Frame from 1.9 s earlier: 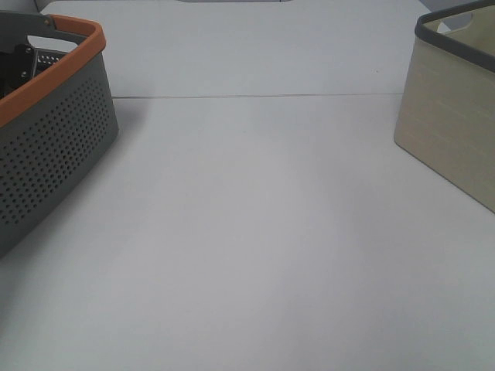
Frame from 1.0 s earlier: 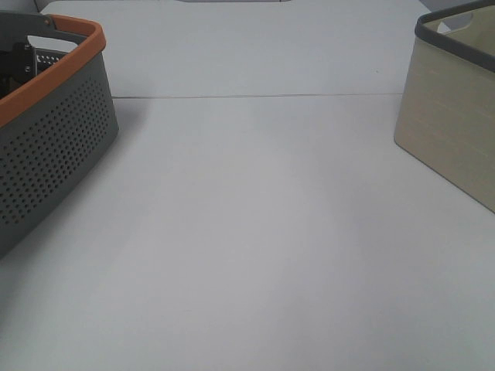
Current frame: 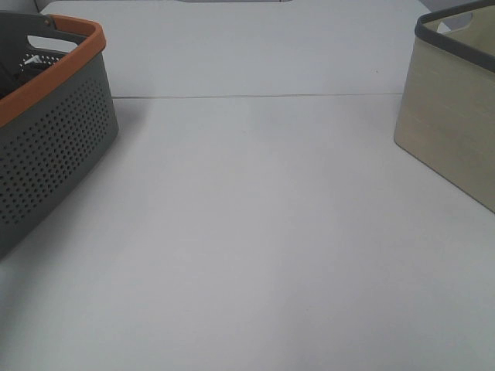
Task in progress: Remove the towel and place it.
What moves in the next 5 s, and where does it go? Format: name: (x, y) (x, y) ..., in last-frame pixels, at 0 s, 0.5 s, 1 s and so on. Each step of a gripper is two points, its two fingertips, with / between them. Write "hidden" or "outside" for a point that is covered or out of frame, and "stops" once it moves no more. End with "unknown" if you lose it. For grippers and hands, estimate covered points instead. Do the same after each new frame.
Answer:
dark grey towel: (14, 79) (12, 64) (9, 49) (42, 41) (151, 62) (264, 81) (335, 93) (343, 92) (332, 79) (315, 84) (321, 89)
right gripper: outside outside outside outside outside outside outside (290, 99)/(364, 88) (297, 74)/(364, 75) (299, 85)/(360, 85) (309, 102)/(361, 99)

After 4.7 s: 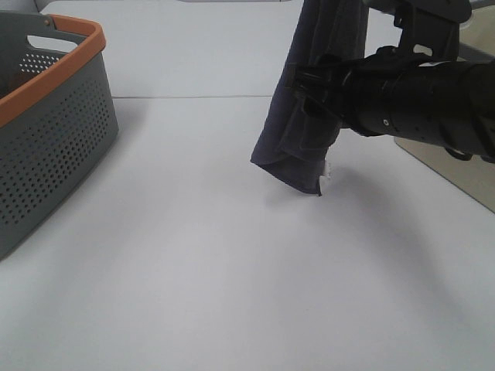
dark grey towel: (314, 87) (326, 92) (327, 86) (326, 88) (332, 89) (315, 97) (283, 109) (258, 122) (263, 132) (265, 135) (277, 110)
right gripper: (300, 91)/(360, 91) (317, 112)/(363, 107) (346, 115)/(358, 113) (368, 111)/(376, 110) (377, 118)/(385, 117) (355, 139)/(362, 136) (316, 166)/(322, 163) (287, 199)/(291, 194) (296, 251)/(301, 245) (341, 233)/(346, 228) (356, 132)/(361, 129)

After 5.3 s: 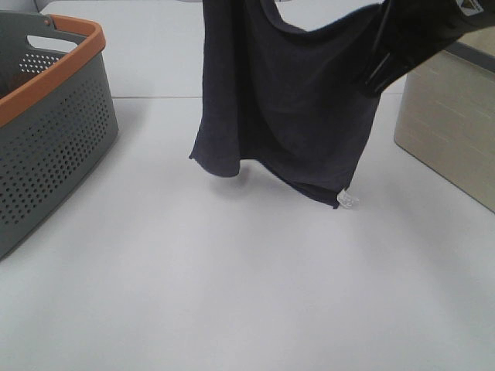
dark grey towel: (285, 93) (253, 56) (261, 44) (272, 37) (271, 72) (266, 109) (266, 139) (270, 164) (275, 182) (278, 201) (278, 208)
left gripper: outside outside outside outside (193, 42)/(198, 43) (184, 81)/(189, 83) (171, 143)/(177, 144) (159, 205)/(165, 208) (159, 233)/(166, 236) (156, 267)/(163, 270) (146, 268)/(169, 284)
right gripper: (359, 71)/(364, 68) outside outside outside (334, 53)/(340, 53) (328, 102)/(333, 102) (343, 155)/(349, 155) (369, 200)/(375, 200) (384, 233)/(391, 233) (391, 250)/(398, 250) (379, 246)/(404, 240)

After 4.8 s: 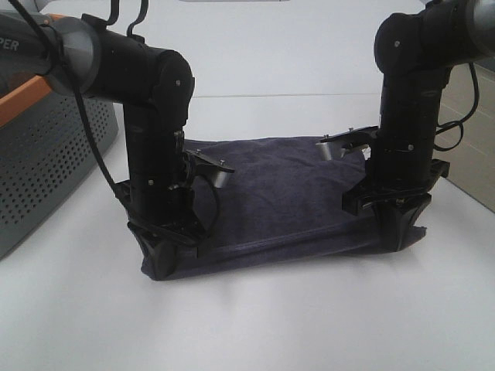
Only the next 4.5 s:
left gripper: (155, 276)/(161, 278) (134, 252)/(182, 285) (110, 171)/(175, 196) (0, 45)/(76, 68) outside outside outside outside outside outside
right gripper: (391, 250)/(398, 250) (364, 234)/(414, 221) (377, 157)/(433, 145) outside outside outside outside outside outside outside

